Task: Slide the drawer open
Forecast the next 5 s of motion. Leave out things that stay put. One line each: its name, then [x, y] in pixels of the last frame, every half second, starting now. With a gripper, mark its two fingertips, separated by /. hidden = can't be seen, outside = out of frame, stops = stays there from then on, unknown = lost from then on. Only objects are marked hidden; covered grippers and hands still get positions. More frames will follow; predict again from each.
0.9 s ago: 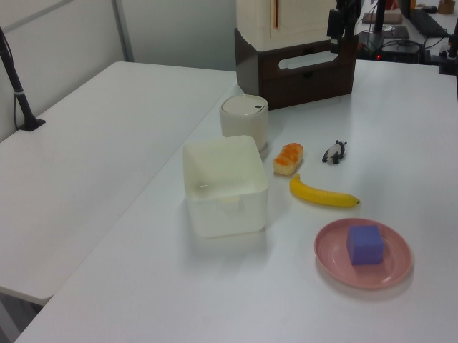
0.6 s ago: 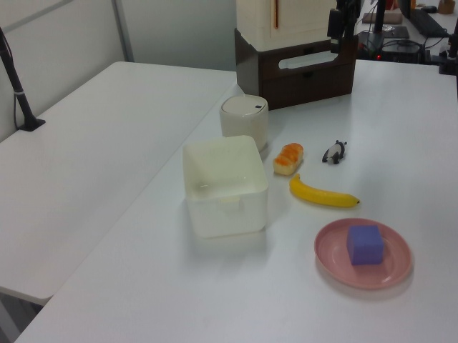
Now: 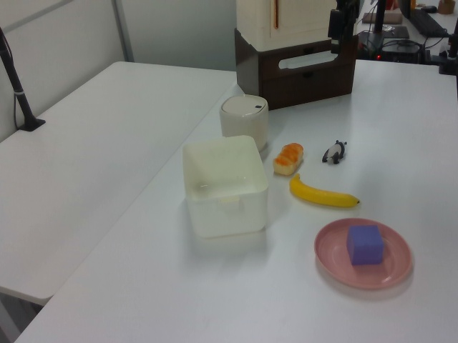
dark brown drawer with white handle: [306, 57] [306, 57] [306, 57] [306, 57] [306, 57] [306, 57] [306, 57] [306, 58] [308, 59] [311, 62] [314, 65]
gripper: [347, 38]/[336, 51] [345, 36]/[346, 49] [330, 44]/[340, 58] [319, 48]/[330, 65] [314, 48]/[322, 65] [313, 58]/[319, 70] [312, 61]/[314, 65] [312, 62]/[314, 65] [314, 64]/[315, 67] [318, 68]/[320, 71] [321, 71]/[322, 73]

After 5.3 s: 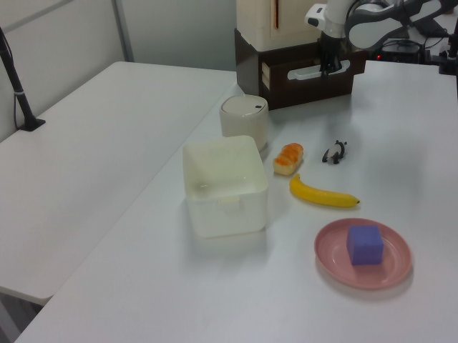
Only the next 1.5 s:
gripper: [322, 72]/[324, 75] [318, 64]/[324, 79] [315, 57]/[311, 74] [336, 48]/[325, 61]

